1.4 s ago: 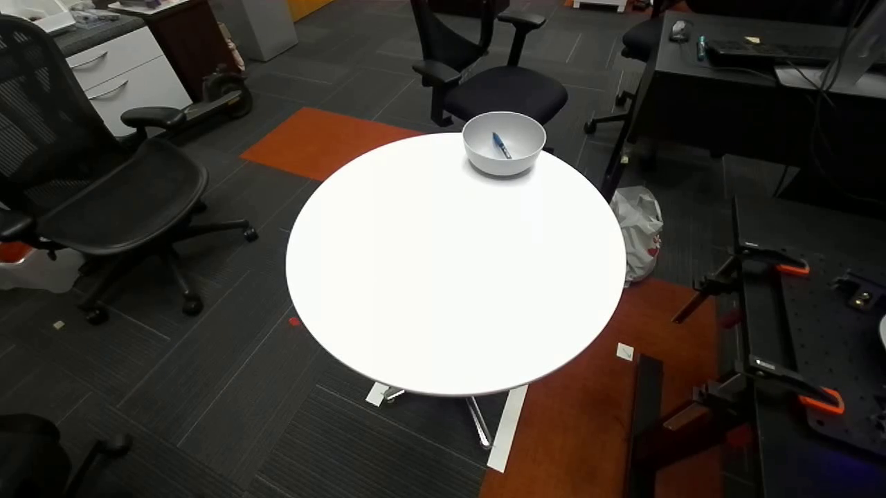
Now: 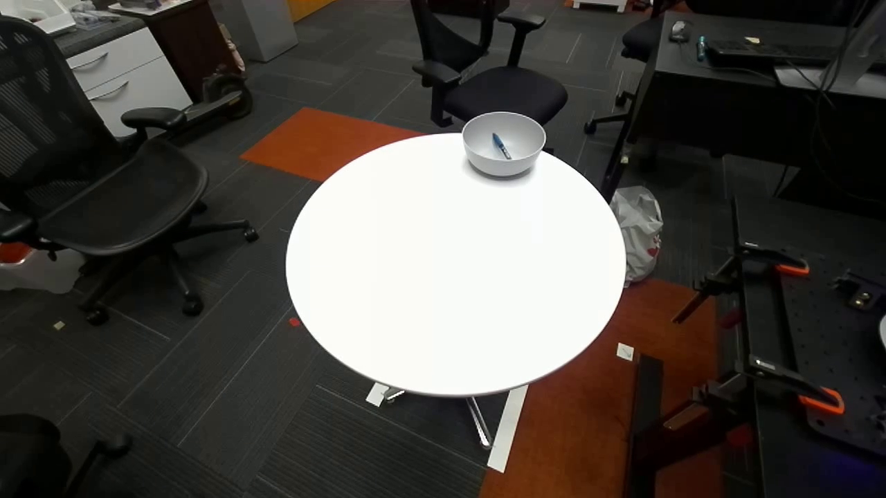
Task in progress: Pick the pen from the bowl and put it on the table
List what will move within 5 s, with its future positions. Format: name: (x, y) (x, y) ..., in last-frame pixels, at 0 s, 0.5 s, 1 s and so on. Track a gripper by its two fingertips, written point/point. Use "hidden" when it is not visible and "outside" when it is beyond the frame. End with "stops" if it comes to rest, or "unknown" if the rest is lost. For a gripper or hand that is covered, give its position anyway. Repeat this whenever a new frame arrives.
gripper: outside outside (660, 3)/(626, 21) (600, 68)/(558, 84) (553, 73)/(514, 83) (525, 83)/(487, 93) (516, 105)/(480, 116) (518, 119)/(482, 131) (520, 132)/(486, 145) (518, 144)/(490, 155) (507, 154)/(498, 157)

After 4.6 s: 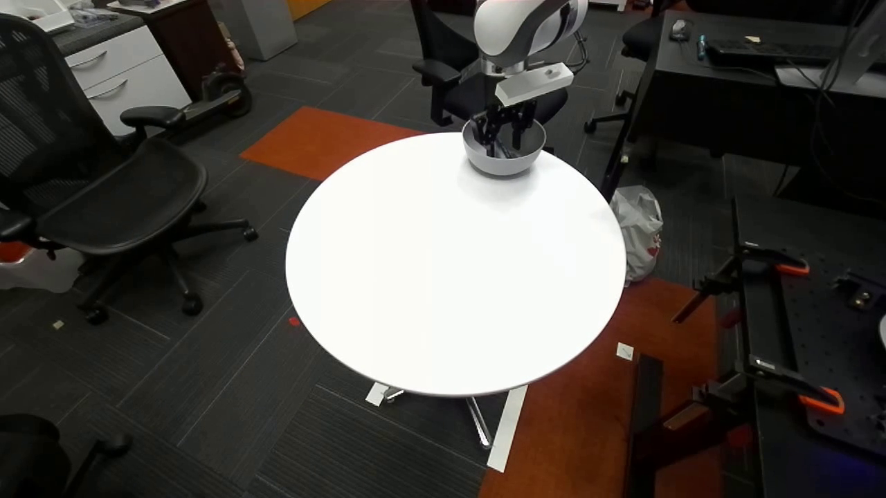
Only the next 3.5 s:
blue pen: (503, 148) (503, 149) (499, 106) (494, 60) (500, 117) (517, 180) (527, 225) (521, 248)
gripper: (516, 147)/(492, 157) (504, 154)/(500, 155) (500, 114)/(495, 115) (488, 56)/(482, 58) (487, 114)/(481, 117) (507, 180)/(502, 183) (518, 220)/(513, 223) (526, 221)/(509, 231)

